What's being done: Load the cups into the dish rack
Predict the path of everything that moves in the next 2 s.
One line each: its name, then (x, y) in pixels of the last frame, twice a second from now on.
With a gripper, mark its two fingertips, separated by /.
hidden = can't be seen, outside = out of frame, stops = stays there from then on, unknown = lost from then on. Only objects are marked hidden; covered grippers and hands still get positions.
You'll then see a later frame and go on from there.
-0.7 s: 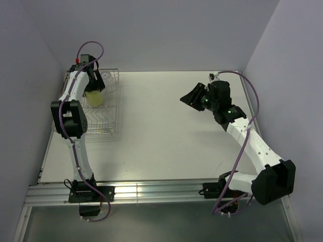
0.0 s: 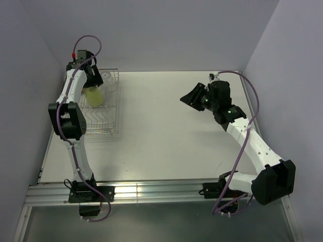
robot's left gripper: (81, 91)/(97, 86) (85, 75)/(104, 70) (102, 79)/(121, 76) (127, 90)/(145, 89) (124, 90)/(141, 90)
robot's right gripper: (181, 99)/(185, 101) (181, 99)/(185, 101) (181, 100)/(186, 102) (184, 101)/(189, 104) (189, 98)/(196, 101)

